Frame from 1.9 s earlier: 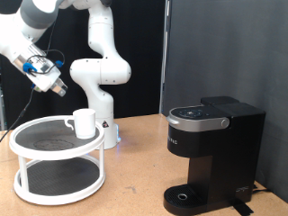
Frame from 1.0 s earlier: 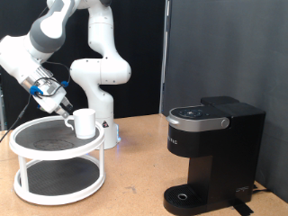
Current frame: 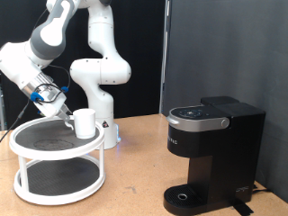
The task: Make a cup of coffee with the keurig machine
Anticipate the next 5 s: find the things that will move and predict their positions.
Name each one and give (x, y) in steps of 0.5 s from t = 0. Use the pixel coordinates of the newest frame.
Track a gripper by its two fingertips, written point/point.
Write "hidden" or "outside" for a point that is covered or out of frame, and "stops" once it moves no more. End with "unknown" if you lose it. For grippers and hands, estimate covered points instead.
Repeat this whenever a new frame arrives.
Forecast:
white mug: (84, 123) (83, 122) (84, 111) (98, 112) (111, 113) (124, 115) (135, 118) (141, 131) (146, 150) (152, 162) (163, 169)
gripper: (70, 116)/(69, 120) (69, 118)/(69, 118) (69, 110)/(69, 110) (68, 99)/(68, 99) (88, 106)/(88, 106) (111, 110)/(111, 110) (123, 114)/(123, 114) (125, 126)/(125, 126) (131, 142)/(131, 142) (136, 155)/(136, 155) (147, 161)/(147, 161)

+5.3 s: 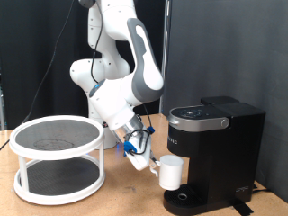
white mug: (170, 172) (178, 178) (181, 182) stops
gripper: (154, 164)/(154, 164) (162, 170)/(162, 170) (166, 173)/(166, 173) (166, 171)/(166, 177) (155, 157)/(158, 169) (145, 147)/(148, 159) (145, 136)/(151, 146) (147, 118)/(155, 124) (145, 111)/(154, 117) (146, 98)/(158, 100) (149, 82)/(160, 82)

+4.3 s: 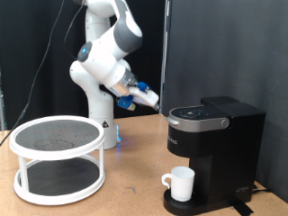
gripper: (145, 105)/(156, 109) (148, 87)/(160, 87) (150, 81)/(161, 81) (161, 71)/(171, 68) (158, 75)/(174, 75) (159, 76)/(175, 76) (167, 71)/(184, 74) (174, 75)/(192, 79) (177, 78)/(195, 84) (182, 84)/(188, 86) (184, 94)/(185, 94)

